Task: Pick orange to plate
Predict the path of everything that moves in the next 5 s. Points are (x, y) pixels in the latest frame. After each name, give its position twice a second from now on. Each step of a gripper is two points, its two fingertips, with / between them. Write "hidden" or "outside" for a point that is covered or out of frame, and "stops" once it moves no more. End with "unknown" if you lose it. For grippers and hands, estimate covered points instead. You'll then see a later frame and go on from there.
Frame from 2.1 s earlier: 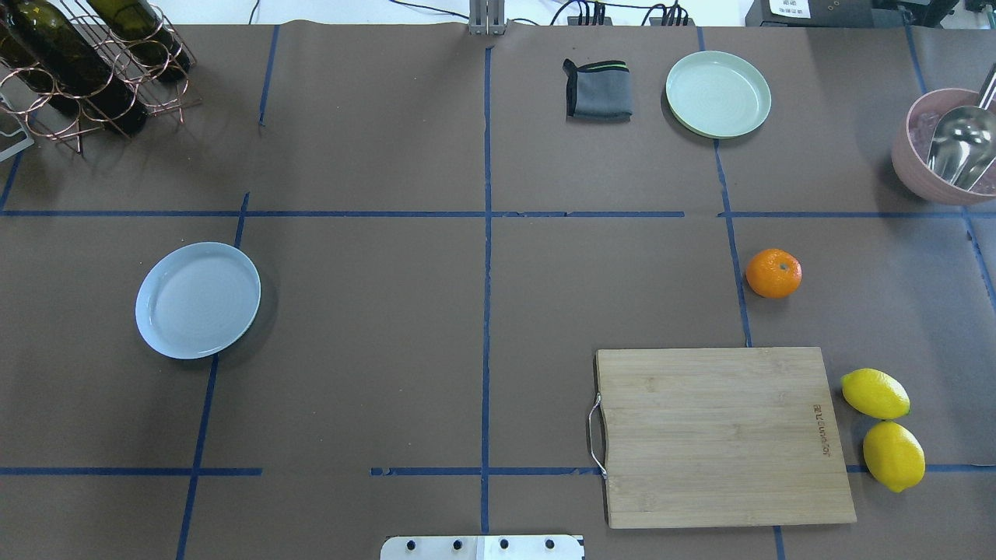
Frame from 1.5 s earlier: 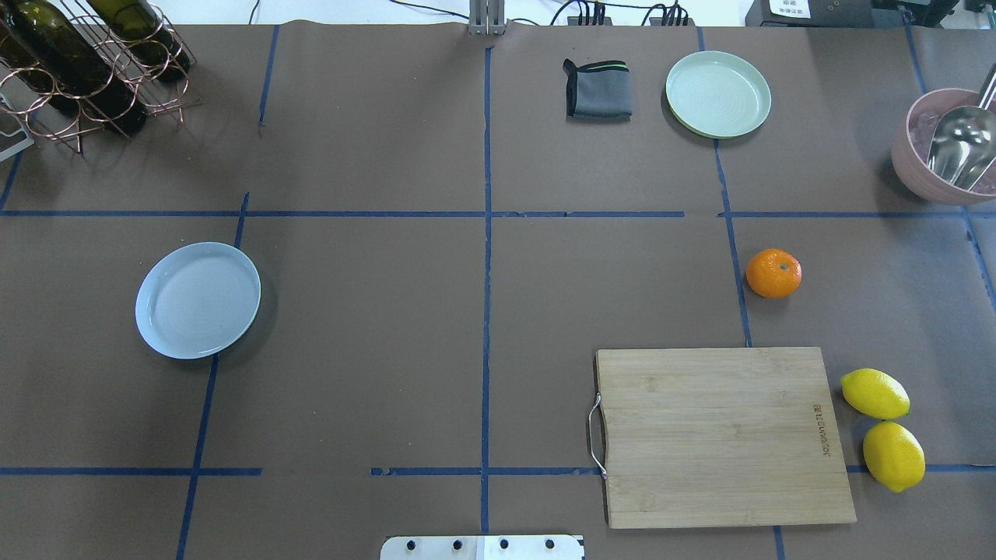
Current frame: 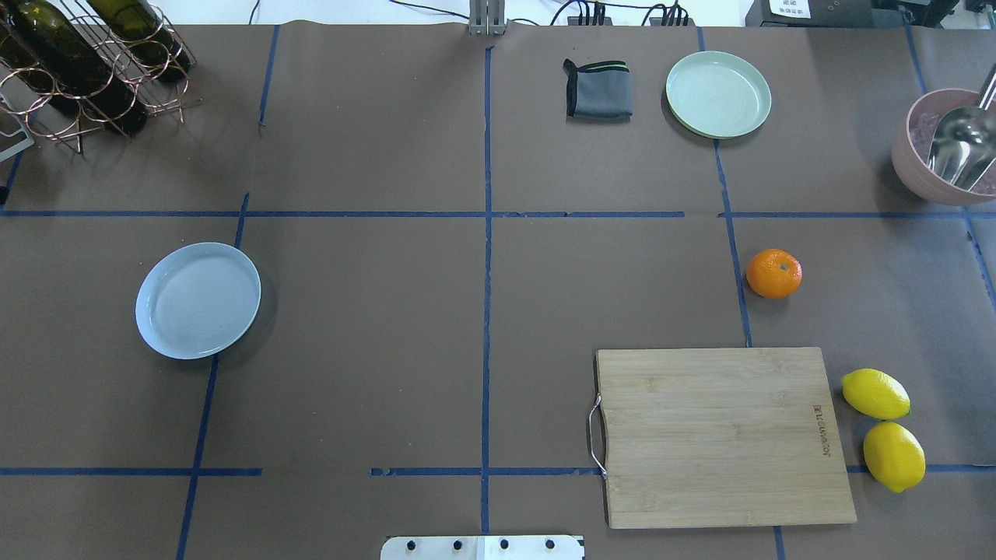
light blue plate: (198, 300) (198, 300) (198, 300) (198, 300) (199, 301) (212, 303) (304, 276) (456, 267) (490, 280) stops
robot's left gripper: outside/(1, 195) (63, 228)/(109, 237) (110, 266)/(147, 270) (126, 285)/(160, 290) (140, 293)/(161, 296) (167, 290)/(168, 291) (250, 262)/(252, 262) (403, 261)/(405, 261) (438, 276)/(439, 276) (437, 280)/(440, 280) (372, 241)/(424, 246)

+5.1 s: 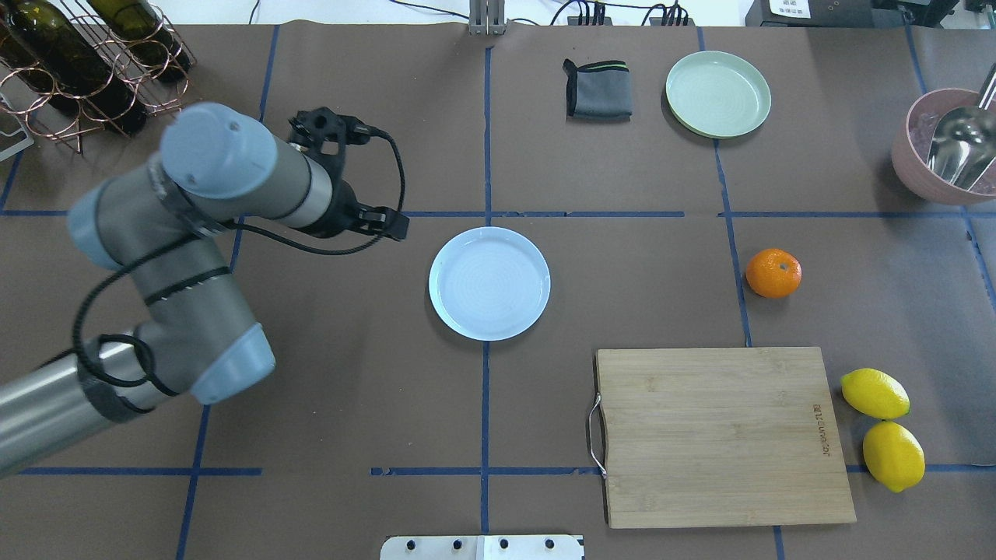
orange: (773, 274) (773, 274) (773, 274) (773, 274) (773, 274) (773, 274) (773, 274) (773, 274) (767, 272) (627, 245) (527, 255)
robot's left gripper: (338, 220)/(395, 230) (75, 129)/(132, 156) outside outside stops
robot's right gripper: outside outside (958, 191)/outside (887, 196)/(940, 177) (779, 242)/(835, 227) (754, 256)/(809, 241) (746, 267)/(800, 252) (746, 276)/(798, 261) (722, 265)/(768, 251) (601, 241)/(651, 235) (485, 245)/(533, 245)

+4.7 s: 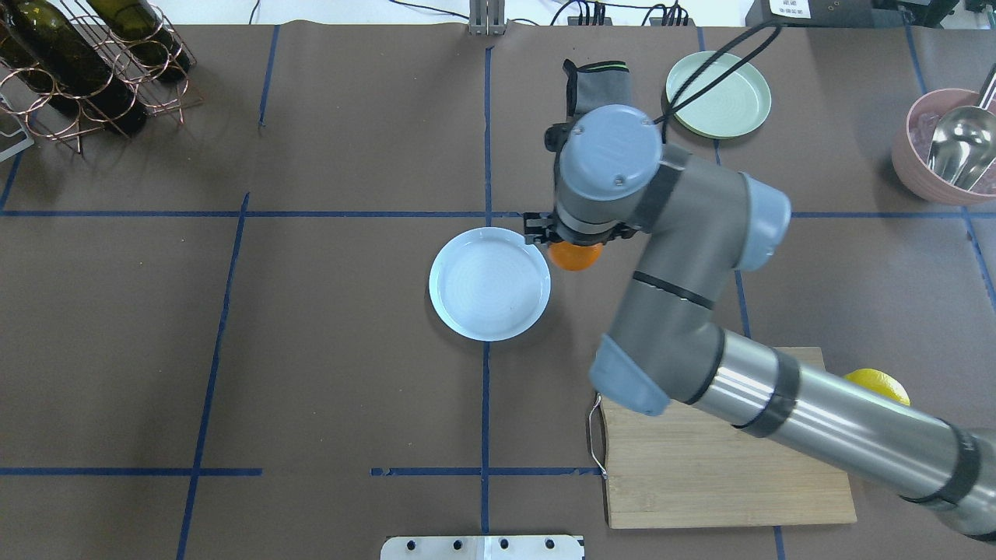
orange: (576, 244) (494, 262) (487, 274) stops
robot's right gripper: (550, 241)/(601, 238) (468, 254)/(515, 254) (470, 270)/(515, 270) (463, 270)/(518, 269) (473, 231)/(532, 231) (635, 150)/(697, 139) (893, 123)/(953, 97) outside outside outside outside

